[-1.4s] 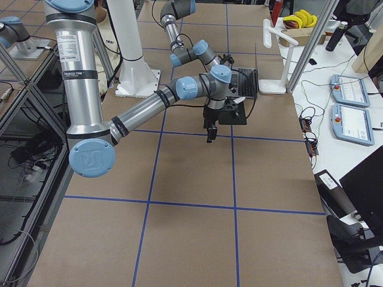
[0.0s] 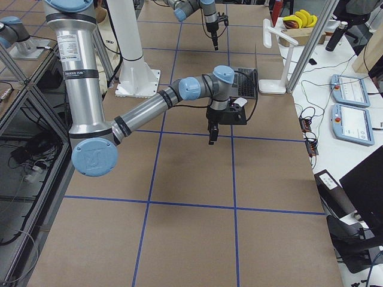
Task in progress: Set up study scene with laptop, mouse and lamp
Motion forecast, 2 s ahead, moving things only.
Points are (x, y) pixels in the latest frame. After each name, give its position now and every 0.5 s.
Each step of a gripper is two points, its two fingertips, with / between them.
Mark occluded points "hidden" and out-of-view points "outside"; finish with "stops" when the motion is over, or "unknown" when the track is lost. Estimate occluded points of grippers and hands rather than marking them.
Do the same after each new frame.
robot's left gripper: (216, 41)/(217, 48) (219, 27)/(219, 34) (222, 12)/(220, 19) (222, 1)/(220, 7) outside
robot's right gripper: (210, 132)/(211, 145) (214, 146)/(217, 160) (217, 166)/(223, 182) (215, 184)/(221, 204) (215, 188)/(220, 208)

